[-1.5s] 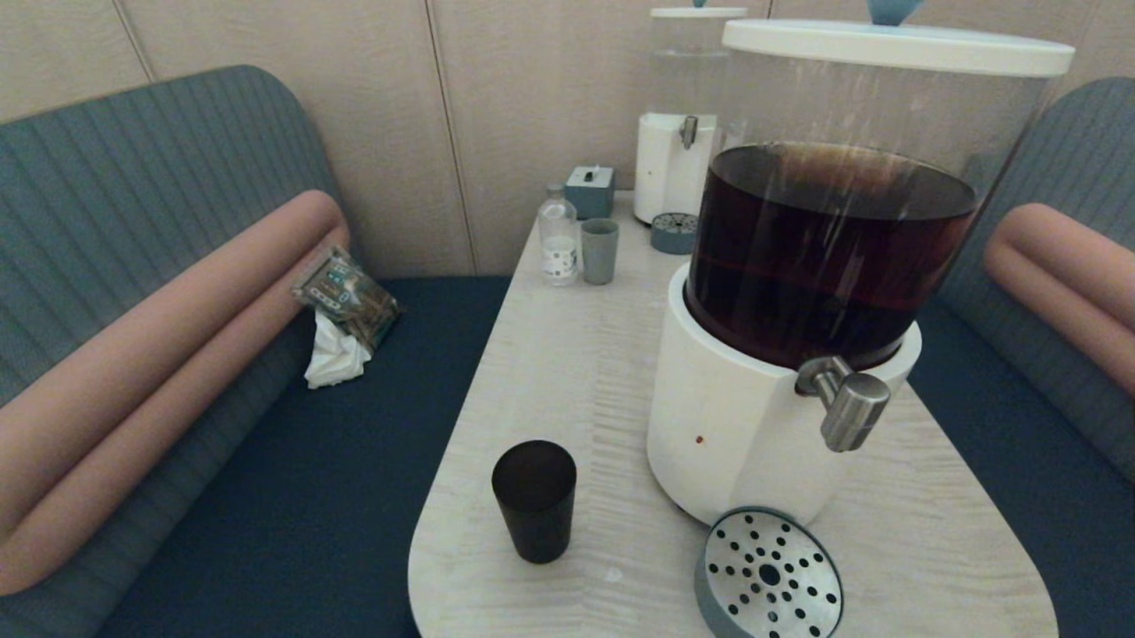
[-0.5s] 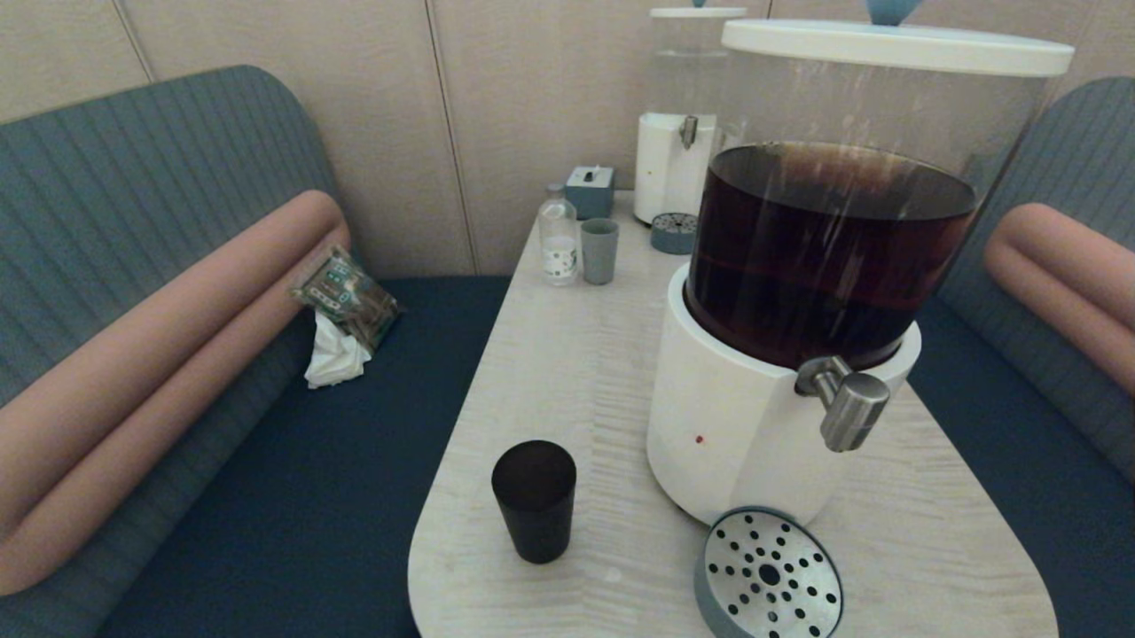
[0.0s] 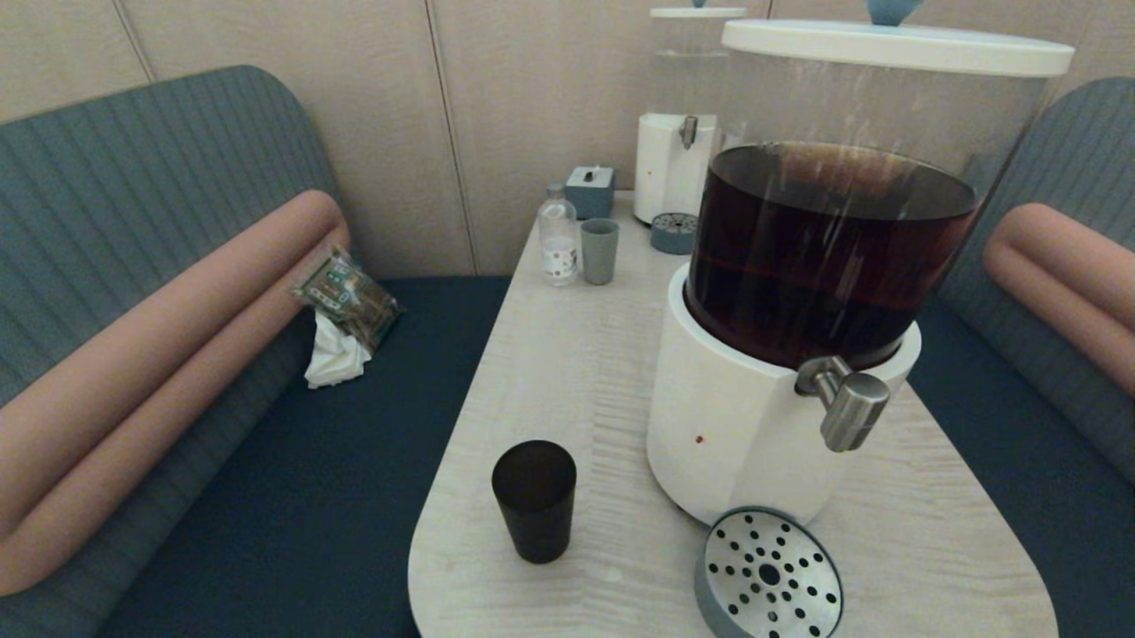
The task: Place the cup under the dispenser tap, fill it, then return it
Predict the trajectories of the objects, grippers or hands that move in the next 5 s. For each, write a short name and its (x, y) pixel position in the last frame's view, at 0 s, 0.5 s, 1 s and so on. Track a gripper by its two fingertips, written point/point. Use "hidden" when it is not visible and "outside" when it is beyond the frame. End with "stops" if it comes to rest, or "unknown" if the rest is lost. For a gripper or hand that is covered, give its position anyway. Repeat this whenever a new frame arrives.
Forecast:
robot's left gripper: outside (128, 513)/(130, 515) (312, 475)/(313, 475) (389, 469)/(400, 481) (404, 517)/(430, 583) (429, 492)/(457, 569) (465, 477)/(485, 557) (494, 468)/(513, 544) (519, 463)/(538, 536) (545, 457)/(566, 529) (548, 453)/(570, 524)

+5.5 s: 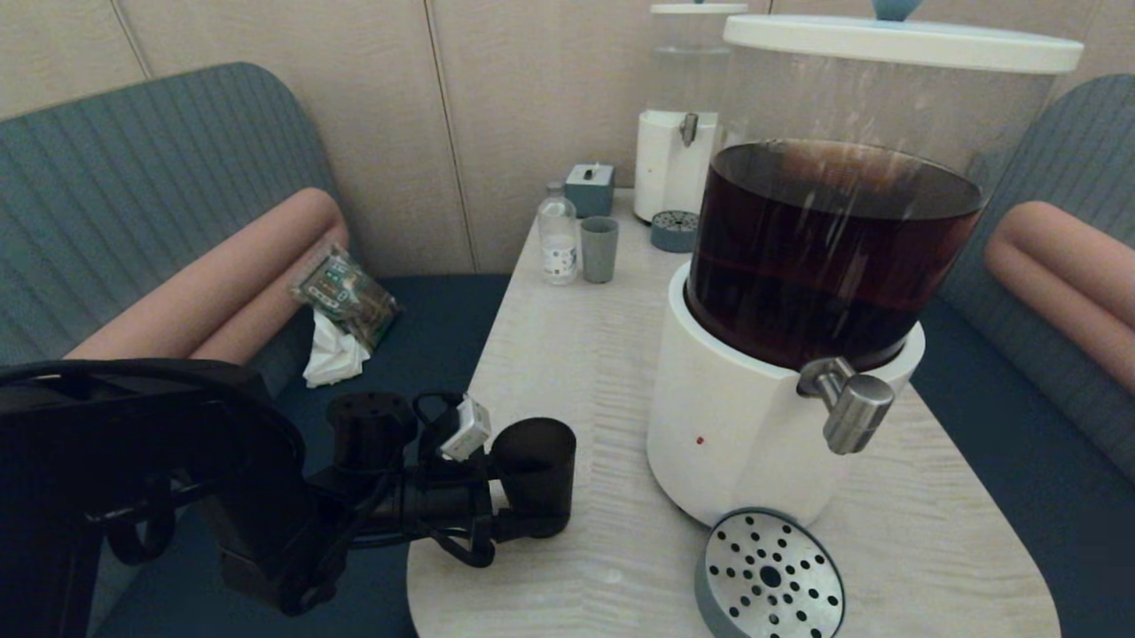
black cup: (534, 477) (528, 486) (563, 507) (634, 527) (682, 525) (724, 530) (758, 532) (769, 529) (779, 526) (789, 530) (802, 537)
robot's left gripper: (550, 462)/(565, 508) (548, 473)/(561, 516) (587, 487)/(598, 552) (662, 511)/(678, 593) (701, 499)/(722, 569) (737, 505)/(760, 571) (761, 512)/(785, 577) (775, 503)/(799, 565) (778, 503)/(802, 563) (782, 503)/(806, 562) (777, 500)/(810, 582)

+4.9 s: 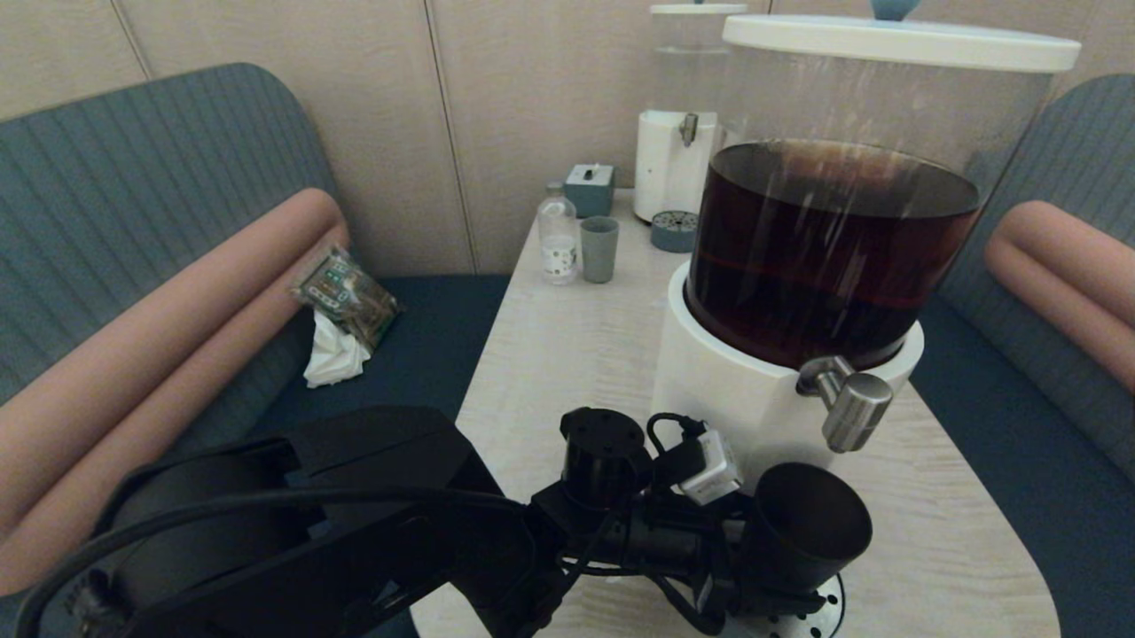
robot's left gripper: (778, 502)/(809, 578) (775, 495)/(812, 585) (751, 510)/(793, 622) (716, 530)/outside (672, 572)/outside (614, 546)/outside (439, 413)/(501, 515) (256, 340)/(321, 399) (21, 234)/(31, 237) outside outside

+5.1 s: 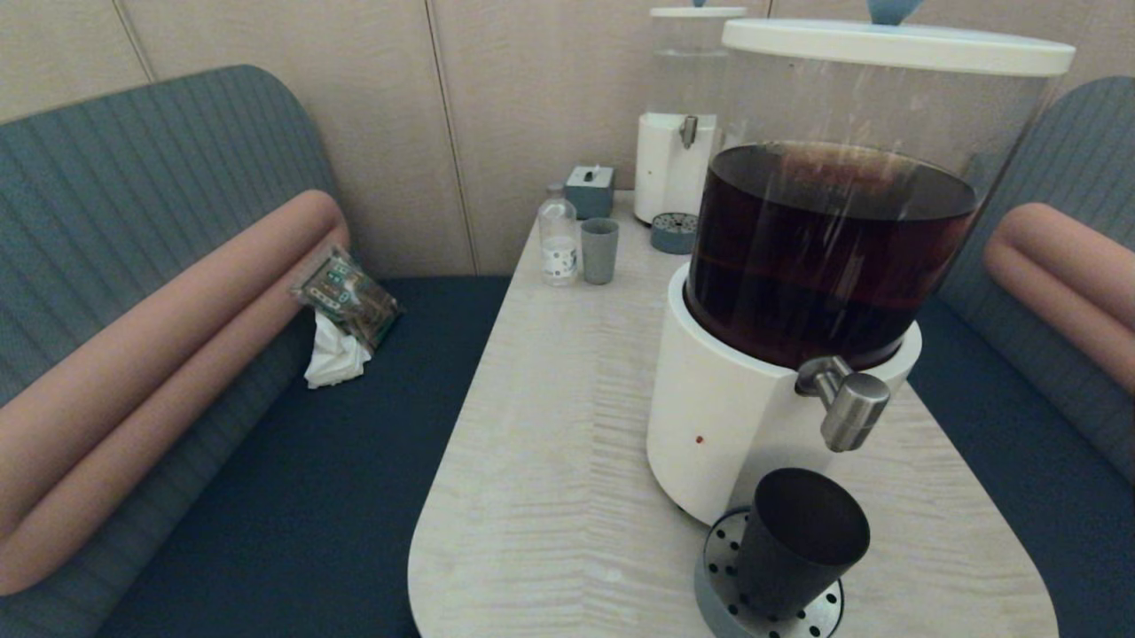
robot's right gripper: outside outside outside outside outside outside outside outside outside outside (1058, 322)/(1060, 322)

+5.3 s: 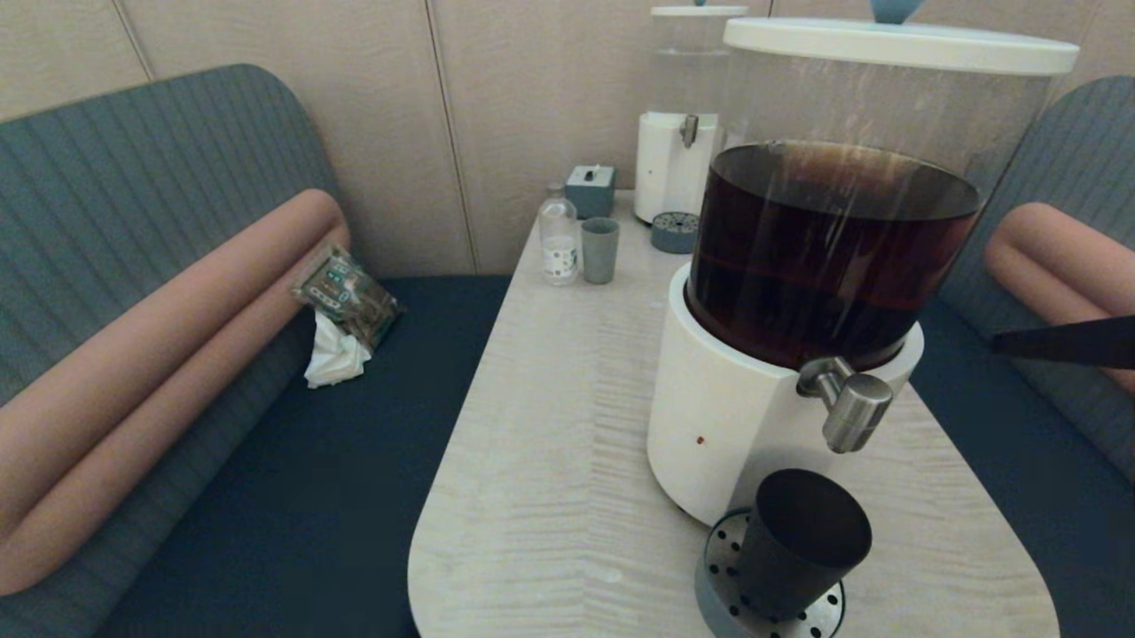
robot's right gripper: (1004, 344)/(1005, 344) (935, 346)/(937, 346) (908, 339)/(910, 339) (905, 334)/(907, 334) (905, 336)/(906, 336) (892, 355)/(893, 355) (879, 374)/(880, 374) (868, 378)/(870, 377) (846, 369)/(847, 369) (829, 368)/(831, 368) (828, 380)/(830, 379)

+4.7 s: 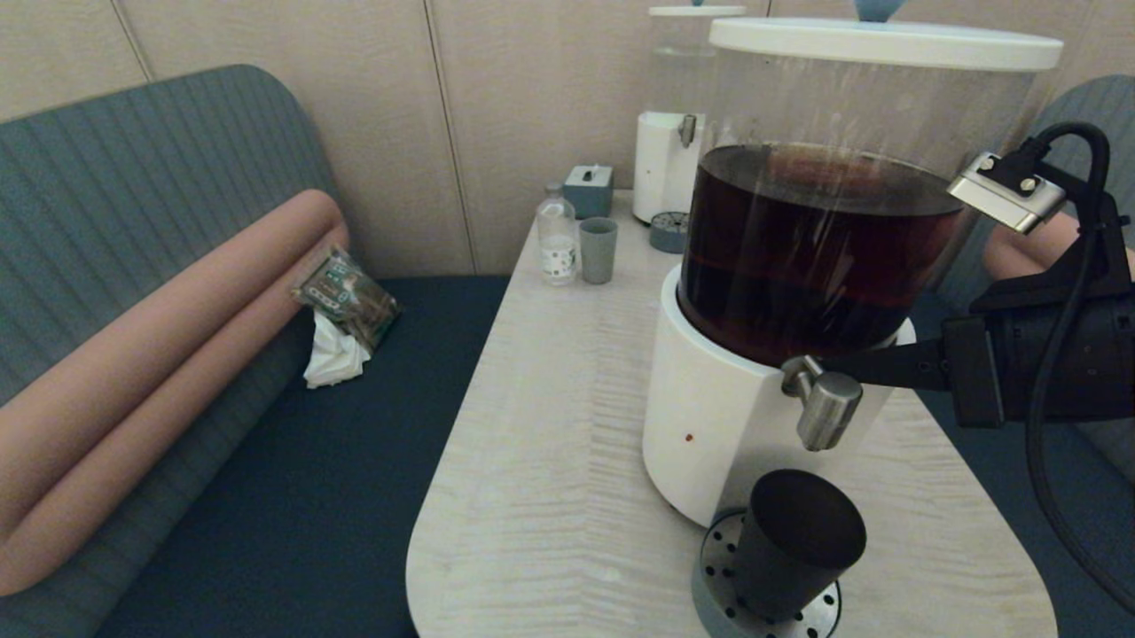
robot's right gripper: (826, 372)/(827, 372) (832, 384)/(833, 383) (834, 367)/(835, 366) (830, 364)/(832, 363) (830, 366)/(831, 365) (843, 352)/(843, 351) (836, 338)/(837, 337) (832, 338)/(833, 338) (827, 350)/(828, 350) (817, 355)/(818, 354) (812, 360)/(814, 359)

